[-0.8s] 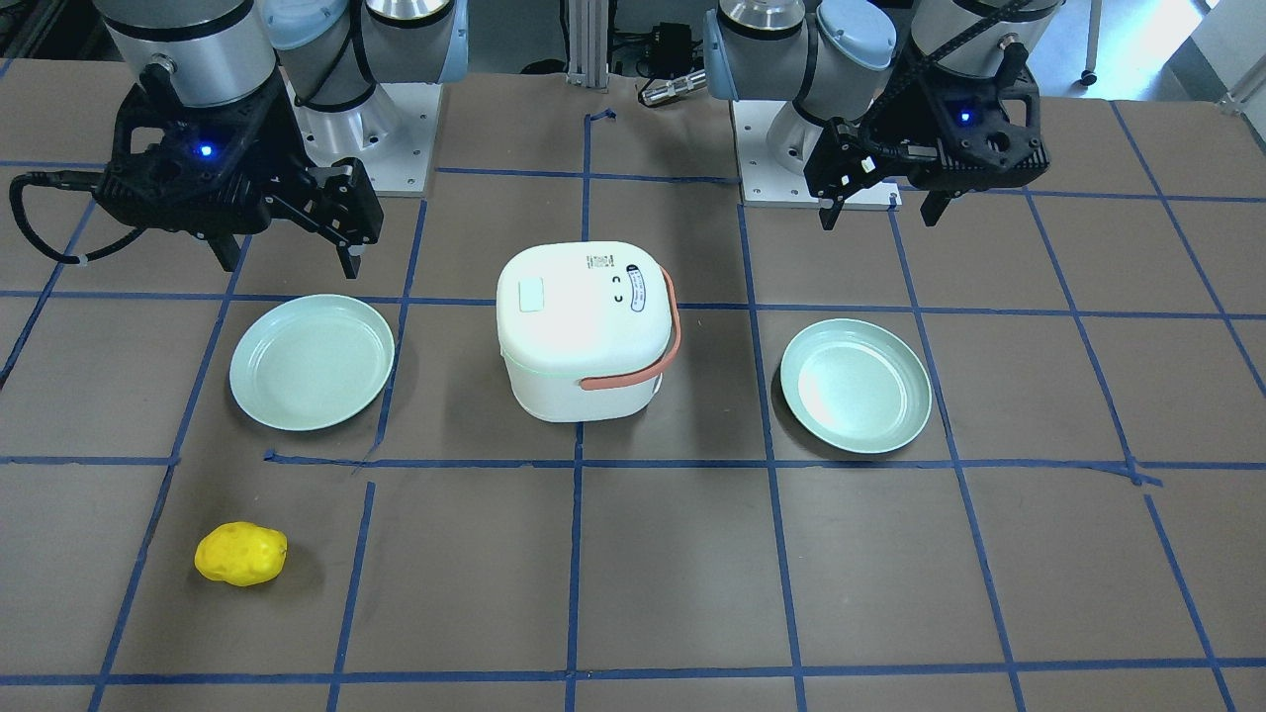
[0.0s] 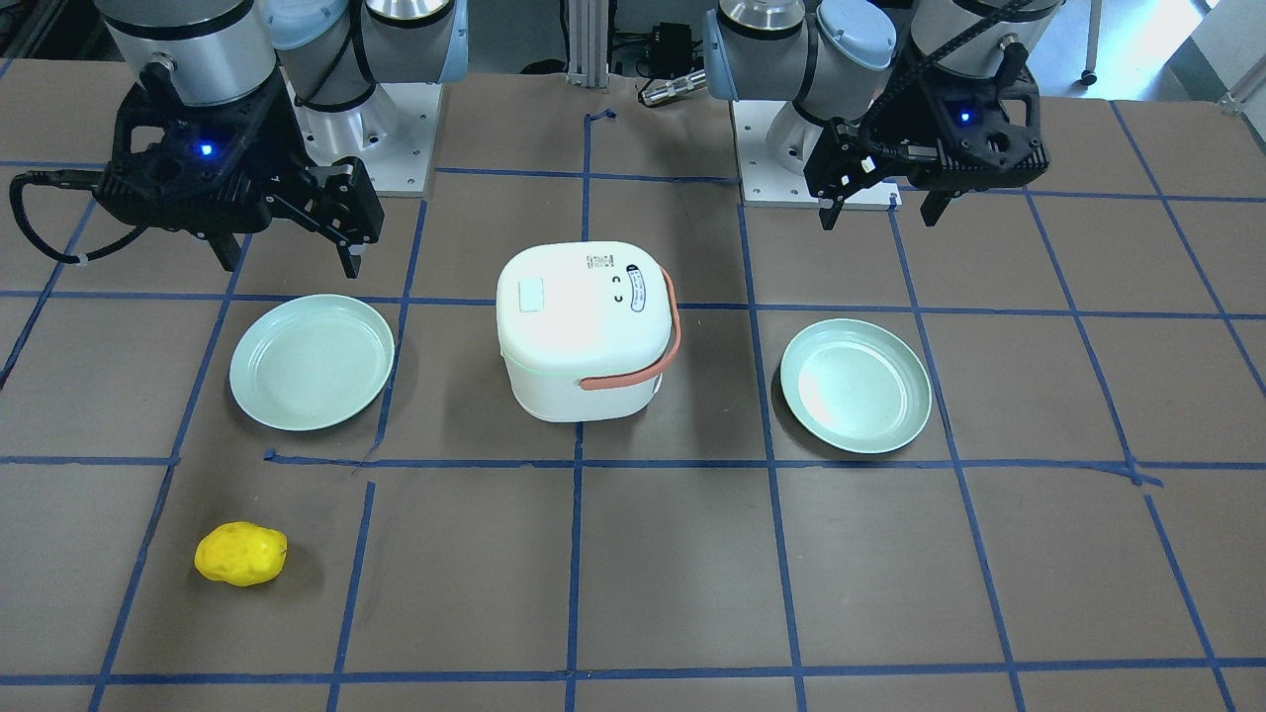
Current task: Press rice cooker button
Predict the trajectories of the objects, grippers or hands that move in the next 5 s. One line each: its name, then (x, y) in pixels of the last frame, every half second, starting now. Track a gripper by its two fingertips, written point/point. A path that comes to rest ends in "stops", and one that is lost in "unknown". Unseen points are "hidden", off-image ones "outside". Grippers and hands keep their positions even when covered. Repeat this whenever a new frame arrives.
robot's right gripper: (349, 271)/(239, 263) (350, 270)/(240, 262) (370, 271)/(262, 266) (400, 261)/(305, 258) (465, 242)/(444, 242) (507, 255)/(507, 255) (512, 281)/(512, 281) (517, 289)/(517, 289) (523, 287)/(523, 287) (524, 294)/(524, 294) (525, 297)/(500, 297)

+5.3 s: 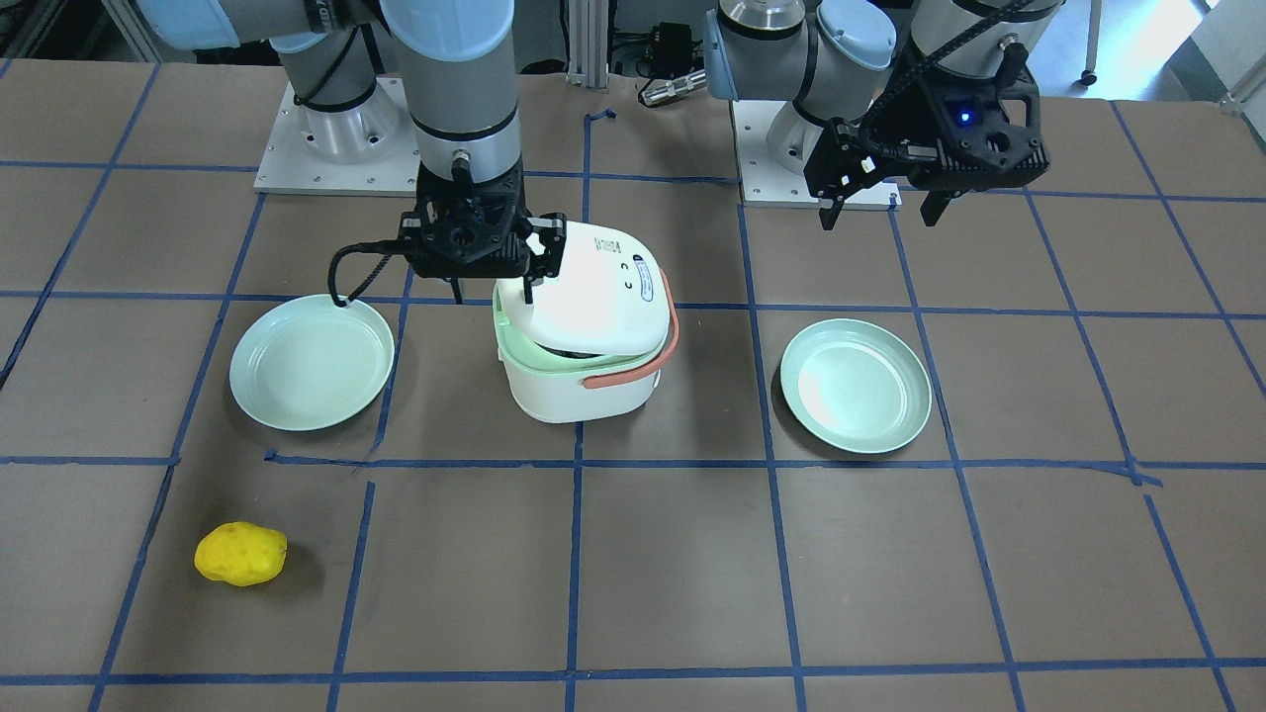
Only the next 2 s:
robot's right gripper: (510, 298)/(441, 296) (402, 272)/(294, 270) (347, 256)/(234, 252) stops

